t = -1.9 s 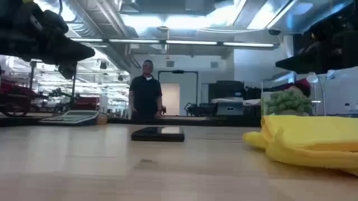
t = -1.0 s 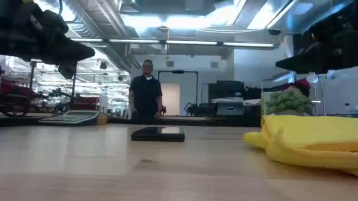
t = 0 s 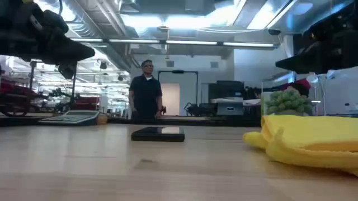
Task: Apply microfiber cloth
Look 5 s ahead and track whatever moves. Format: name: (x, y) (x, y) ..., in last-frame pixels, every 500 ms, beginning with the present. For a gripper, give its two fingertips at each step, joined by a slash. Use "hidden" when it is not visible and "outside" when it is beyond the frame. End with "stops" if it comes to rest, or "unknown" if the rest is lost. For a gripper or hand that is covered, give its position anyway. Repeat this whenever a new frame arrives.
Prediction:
left gripper: (94, 51)/(93, 54) (94, 51)/(93, 54) (94, 51)/(93, 54) (99, 46)/(98, 49) (117, 58)/(115, 61) (134, 89)/(128, 94) (140, 103)/(131, 112) (145, 112)/(133, 124) (153, 118)/(138, 131) (164, 117)/(149, 129) (168, 118)/(153, 130)
right gripper: (276, 63)/(276, 66) (276, 63)/(276, 66) (276, 63)/(276, 66) (274, 52)/(275, 55) (273, 44)/(274, 48) (265, 51)/(266, 55) (245, 79)/(247, 82) (217, 110)/(220, 112) (197, 131)/(202, 135) (182, 128)/(185, 131) (179, 127)/(182, 131)

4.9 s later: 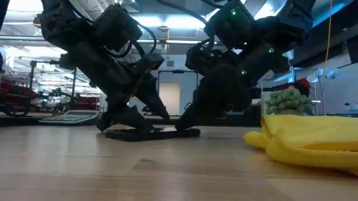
black smartphone: (151, 134) (155, 134) (159, 134) (163, 134) (166, 134) (166, 134) (165, 135) (168, 134) (171, 133) (176, 132) (178, 131)
left gripper: (168, 118)/(153, 130) (168, 118)/(154, 130) (168, 118)/(154, 130) (168, 117)/(154, 129) (167, 117)/(151, 129) (166, 118)/(150, 130) (167, 117)/(150, 130) (168, 116)/(152, 129) (169, 113)/(154, 127) (171, 109)/(155, 123) (171, 107)/(156, 122)
right gripper: (176, 126)/(180, 130) (190, 131)/(194, 135) (194, 133)/(197, 136) (193, 132)/(197, 136) (195, 133)/(198, 136) (195, 133)/(198, 136) (192, 134)/(197, 137) (194, 134)/(198, 138) (197, 133)/(201, 137) (200, 133)/(204, 138) (200, 132)/(205, 137)

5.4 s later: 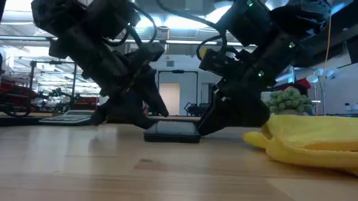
black smartphone: (172, 132) (173, 133) (173, 134) (173, 135) (179, 134) (203, 131) (207, 130) (211, 113) (216, 96) (216, 95) (219, 99)
left gripper: (167, 115)/(154, 127) (166, 116)/(152, 129) (164, 118)/(150, 131) (164, 118)/(150, 132) (167, 118)/(153, 132) (181, 111)/(171, 128) (188, 109)/(176, 125) (165, 71)/(156, 84) (131, 31)/(125, 42) (81, 23)/(73, 31) (42, 8)/(21, 14)
right gripper: (196, 130)/(201, 135) (208, 121)/(216, 132) (220, 113)/(230, 128) (205, 112)/(225, 132) (187, 113)/(206, 134) (179, 113)/(200, 134) (182, 120)/(196, 132) (189, 109)/(199, 114) (194, 93)/(201, 96) (194, 93)/(201, 94) (198, 98)/(205, 97)

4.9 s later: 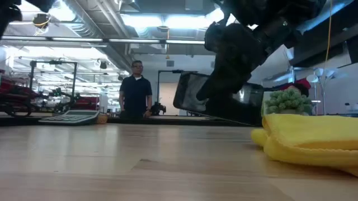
black smartphone: (219, 98) (221, 99) (221, 99) (220, 99) (219, 99) (215, 93) (201, 80) (179, 76) (176, 72) (181, 45) (147, 36)
cleaner bottle with green label: hidden hidden hidden hidden hidden (18, 71) (8, 73) (11, 73) (22, 74) (25, 77) (18, 75)
left gripper: (47, 10)/(20, 17) (28, 1)/(22, 5) outside outside outside outside outside outside outside outside outside
right gripper: (197, 98)/(204, 97) (200, 98)/(206, 98) (200, 98)/(206, 98) (199, 98)/(205, 98) (199, 98)/(205, 98) (194, 92)/(201, 92) (179, 78)/(187, 79) (153, 70)/(163, 73) (148, 71)/(158, 71) (149, 36)/(159, 39) (101, 15)/(117, 21)

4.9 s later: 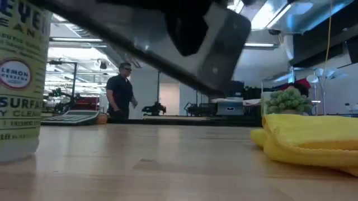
black smartphone: (147, 27) (173, 35) (184, 21) (112, 59) (157, 14) (168, 22) (212, 31) (251, 14) (257, 1) (207, 8) (238, 8)
cleaner bottle with green label: (20, 75) (14, 74) (14, 74) hidden hidden hidden (34, 66) (82, 78) (89, 77) (112, 76) (112, 76)
right gripper: (98, 1)/(115, 8) (129, 26)/(142, 29) (131, 14)/(145, 17) (53, 47)/(73, 54) (115, 1)/(129, 7) (120, 10)/(134, 16) (172, 31)/(182, 33) (210, 20)/(219, 22) outside outside (210, 1)/(218, 2)

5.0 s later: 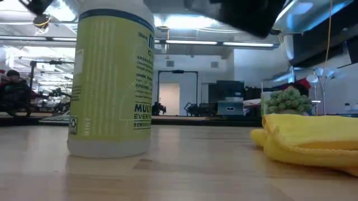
black smartphone: (238, 8) (219, 8) (206, 3) (198, 3) (191, 5) (188, 6) (186, 5) (200, 4) (210, 7) (207, 11) (206, 12)
right gripper: (210, 1)/(218, 2) (222, 1)/(220, 2) outside outside (183, 9)/(182, 4) (182, 8)/(180, 4) (174, 6)/(175, 2) (193, 6)/(193, 2) (201, 13)/(202, 8) (200, 22)/(201, 17) (199, 24)/(200, 18)

